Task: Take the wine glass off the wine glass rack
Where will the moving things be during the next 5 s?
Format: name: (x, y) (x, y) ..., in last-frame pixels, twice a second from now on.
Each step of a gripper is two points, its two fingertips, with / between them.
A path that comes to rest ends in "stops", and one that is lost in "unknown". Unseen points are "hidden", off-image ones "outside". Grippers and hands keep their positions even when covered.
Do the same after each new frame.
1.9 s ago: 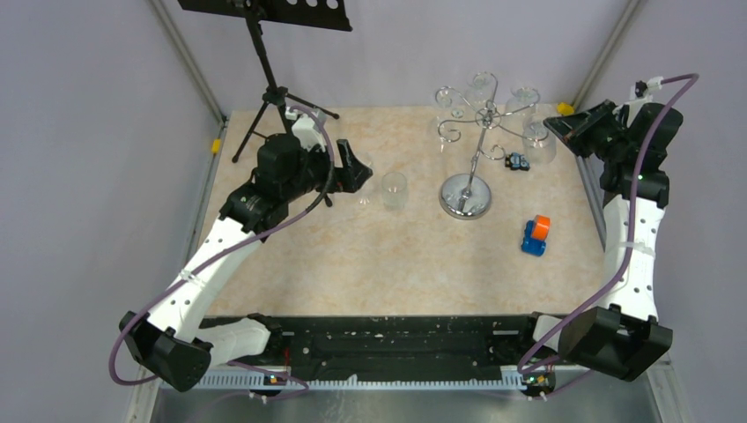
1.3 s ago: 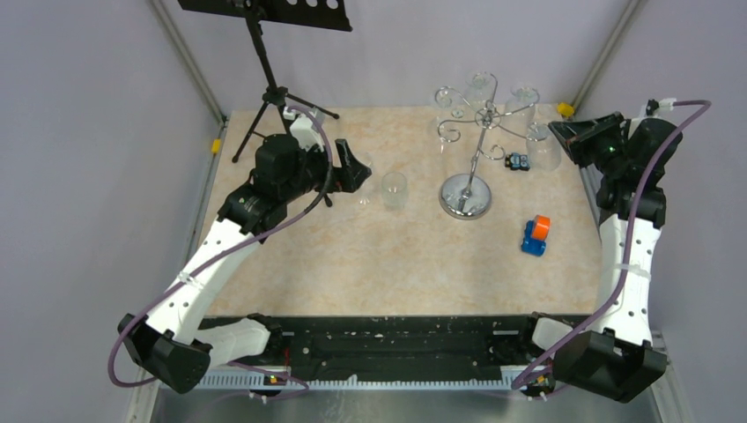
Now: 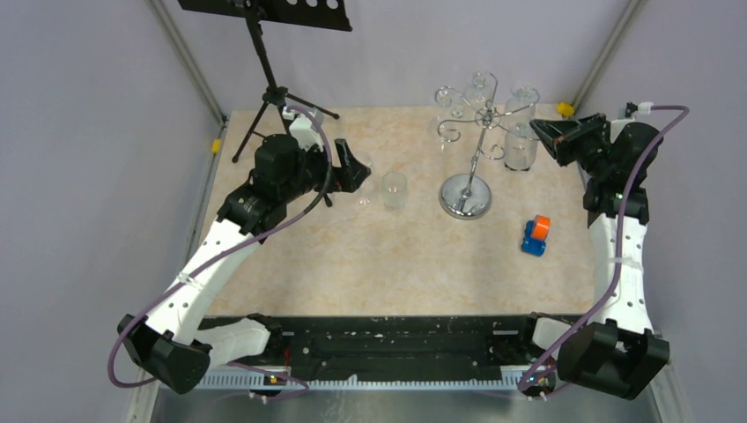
ribbed clear wine glass: (521, 146) (528, 140) (539, 146) (550, 167) (535, 188) (500, 209) (479, 212) (480, 212) (476, 215) (468, 217) (435, 210)
robot's left gripper: (338, 167)/(369, 169) (337, 168)/(368, 169) (336, 169)/(366, 171) (331, 169)/(362, 171) (327, 171)/(357, 174) (351, 193)/(372, 195) (417, 219)/(419, 211) (457, 213)/(446, 206) (458, 214)/(454, 211) (453, 208)/(451, 207) (425, 211)/(425, 212)
robot's right gripper: (533, 122)/(533, 122) (537, 116)/(537, 116) (558, 117)/(558, 117) (580, 137)/(580, 137) (540, 188)/(540, 188) (508, 209)/(508, 209) (504, 197)/(504, 197) (510, 196)/(510, 196) (514, 197)/(514, 197) (520, 191)/(512, 196) (533, 189)/(531, 206)

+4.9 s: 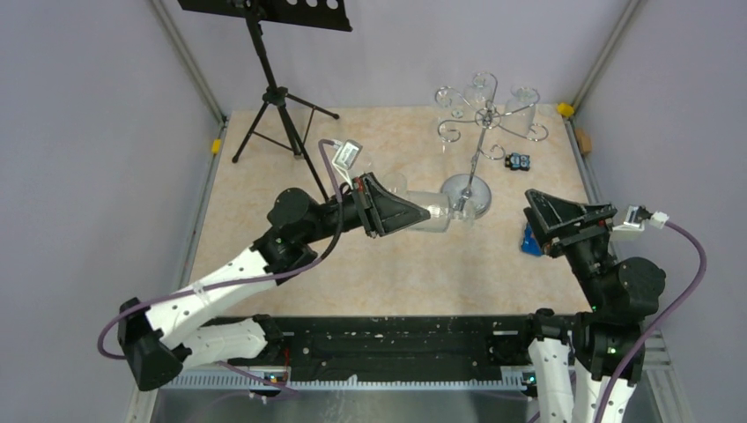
ribbed clear wine glass: (435, 210) hidden (324, 215) (332, 212) stops
robot's left gripper: (429, 211)/(429, 212) (338, 218)/(340, 218) (329, 217)/(331, 217) (338, 201)/(340, 201) (338, 203)/(340, 203) (327, 198)/(343, 196) (308, 179)/(342, 176) stops
robot's right gripper: (530, 188)/(527, 204) (543, 192)/(547, 210) (545, 192)/(551, 210) (545, 191)/(553, 210) (544, 191)/(552, 209) (537, 187)/(546, 205) (538, 150)/(550, 167) (550, 89)/(559, 98) (538, 95)/(541, 98) (536, 89)/(538, 92) (536, 89)/(539, 94)

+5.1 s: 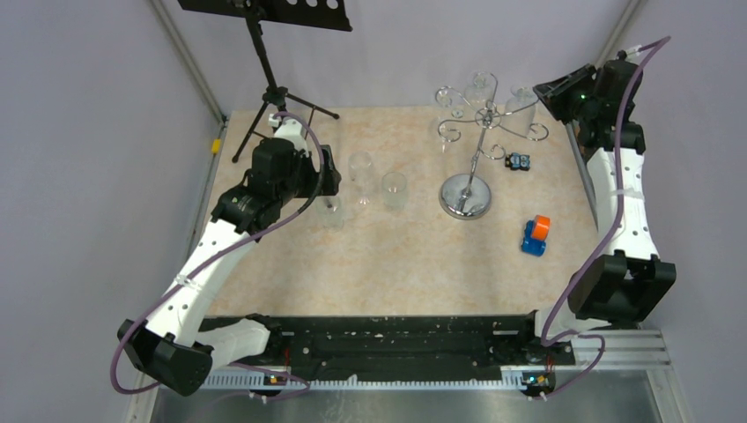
ribbed clear wine glass: (521, 110) (520, 108) (519, 106) (526, 107) (533, 109) (528, 108) (520, 107) (518, 105) (516, 102) (525, 98) (552, 94)
robot's right gripper: (536, 88)/(538, 93) (530, 85)/(531, 88) (523, 83)/(524, 86) (532, 88)/(532, 88) (545, 87)/(545, 87) (540, 93)/(540, 93) (529, 92)/(529, 92) (524, 91)/(524, 91) (524, 86)/(524, 86) (533, 79)/(533, 79) (561, 78)/(561, 78)

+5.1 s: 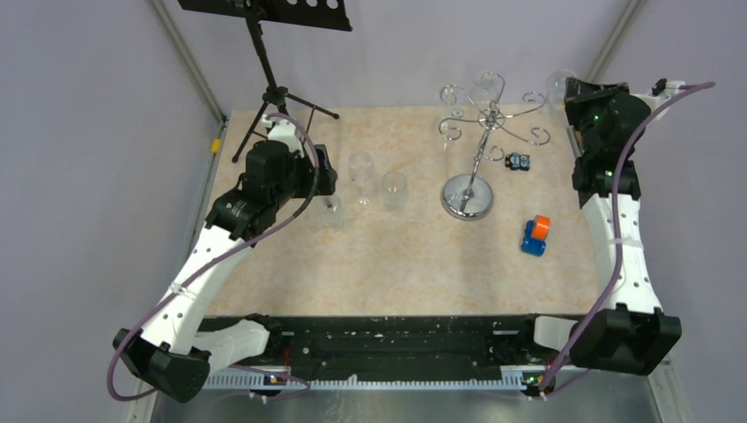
ribbed clear wine glass: (560, 93) (569, 141) (535, 194) (494, 198) (492, 186) (481, 171) (454, 153) (429, 136) (420, 142) (412, 148) (396, 156)
robot's left gripper: (300, 174)/(335, 173) (303, 174)/(338, 173) (356, 187)/(376, 189) (417, 201)/(416, 201) (430, 191)/(413, 178) (434, 173)/(414, 163) (425, 166)/(417, 157) (406, 154)/(396, 147) (402, 154)/(395, 152) (392, 156)/(391, 156) (392, 159)/(392, 159)
robot's right gripper: (570, 81)/(570, 81) (583, 123)/(583, 123) (552, 179)/(552, 179) (518, 187)/(518, 187) (524, 181)/(524, 181) (520, 162)/(520, 162) (485, 109)/(485, 109) (456, 118)/(456, 118) (446, 128)/(446, 128) (447, 134)/(447, 134) (456, 134)/(445, 150)

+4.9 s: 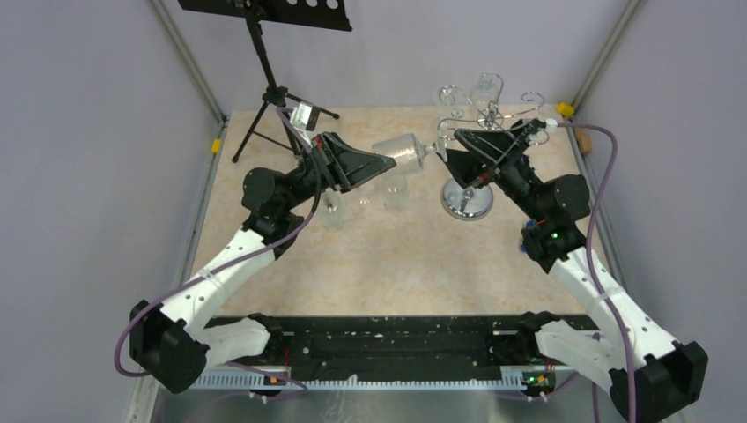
ribbed clear wine glass: (405, 153) (368, 166) (358, 207) (364, 214) stops
robot's left gripper: (393, 158)/(392, 158) (371, 166)/(371, 166) (368, 212)/(369, 212) (374, 218)/(375, 218) (374, 219)/(374, 219) (373, 215)/(379, 216) (367, 202)/(387, 206) (359, 154)/(386, 150) (408, 107)/(422, 94) (430, 96)/(438, 86) (436, 96)/(439, 91)
robot's right gripper: (456, 132)/(439, 148) (453, 145)/(463, 154) (475, 159)/(495, 164) (491, 163)/(512, 168) (492, 163)/(513, 169) (492, 164)/(512, 170) (491, 154)/(511, 160) (466, 123)/(479, 128) (473, 133)/(484, 137) (483, 138)/(493, 143) (481, 140)/(491, 145)

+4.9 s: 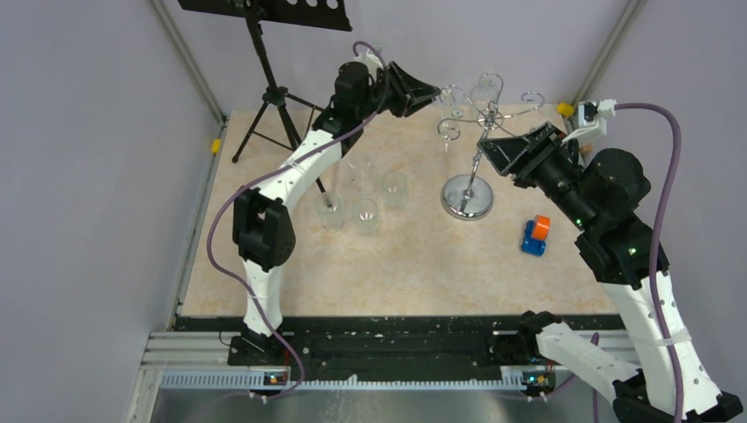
smooth clear wine glass: (448, 112) (447, 113) (449, 105) (452, 100) (453, 100) (442, 113) (419, 132) (399, 160) (391, 193) (393, 197) (410, 181)
robot's left gripper: (435, 96)/(439, 90) (440, 95)/(441, 94) (441, 89)/(441, 89) (441, 75)/(441, 75) (450, 87)/(450, 87) (440, 104)/(440, 104) (402, 113)/(402, 113) (385, 143)/(385, 143) (376, 173)/(376, 173) (377, 178)/(377, 178) (375, 179)/(372, 166)
robot's right gripper: (481, 141)/(491, 145) (484, 140)/(494, 145) (485, 142)/(495, 147) (486, 142)/(496, 146) (487, 142)/(498, 147) (488, 144)/(500, 150) (470, 158)/(490, 155) (432, 179)/(443, 156) (394, 208)/(397, 183) (380, 196)/(380, 195) (395, 180)/(395, 180)

